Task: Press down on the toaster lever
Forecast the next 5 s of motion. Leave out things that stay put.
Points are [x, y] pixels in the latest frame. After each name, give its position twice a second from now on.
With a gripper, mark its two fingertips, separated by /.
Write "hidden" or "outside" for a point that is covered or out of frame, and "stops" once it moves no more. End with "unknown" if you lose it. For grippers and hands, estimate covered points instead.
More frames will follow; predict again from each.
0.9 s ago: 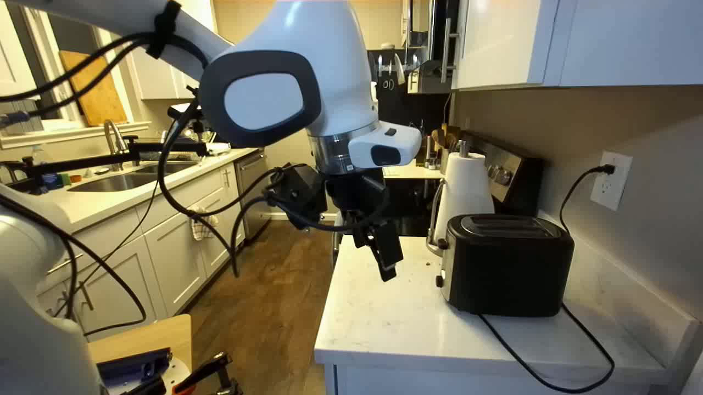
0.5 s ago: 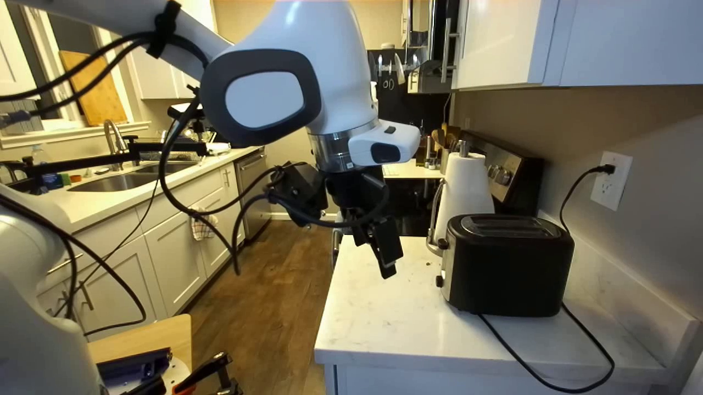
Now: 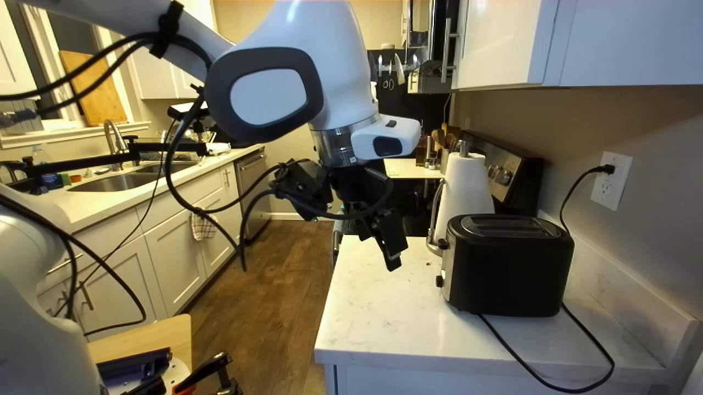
gripper: [393, 267]/[367, 240] [413, 246]/[386, 223] [426, 238]/[402, 215] [437, 247]/[416, 223] [447, 244]/[430, 223] [448, 235]/[443, 225] [446, 233]/[446, 233] [433, 236]/[433, 236] [447, 237]/[447, 237] [449, 236]/[449, 235] [441, 246]/[441, 246]

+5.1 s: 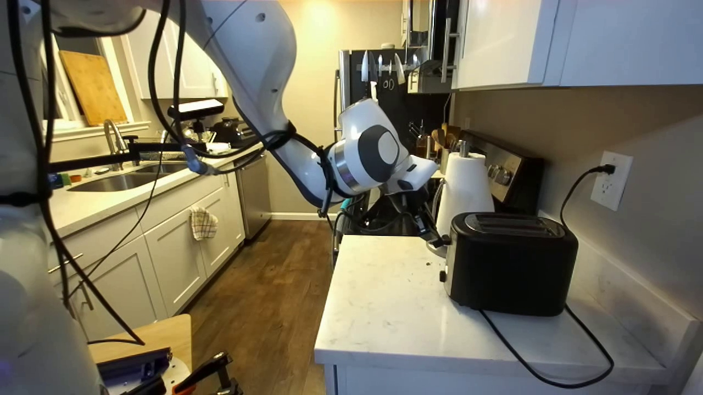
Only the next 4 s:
black toaster lever: [446, 240] [446, 240] [446, 240] [446, 244] [445, 250] [445, 256] [446, 259] stops
gripper: [440, 245]/[440, 245] [445, 238]/[445, 238] [446, 232]/[446, 232] [446, 235]/[446, 235] [444, 243]/[444, 243] [443, 250]/[443, 250] [442, 258]/[442, 258] [437, 273]/[436, 273] [426, 250]/[426, 250]

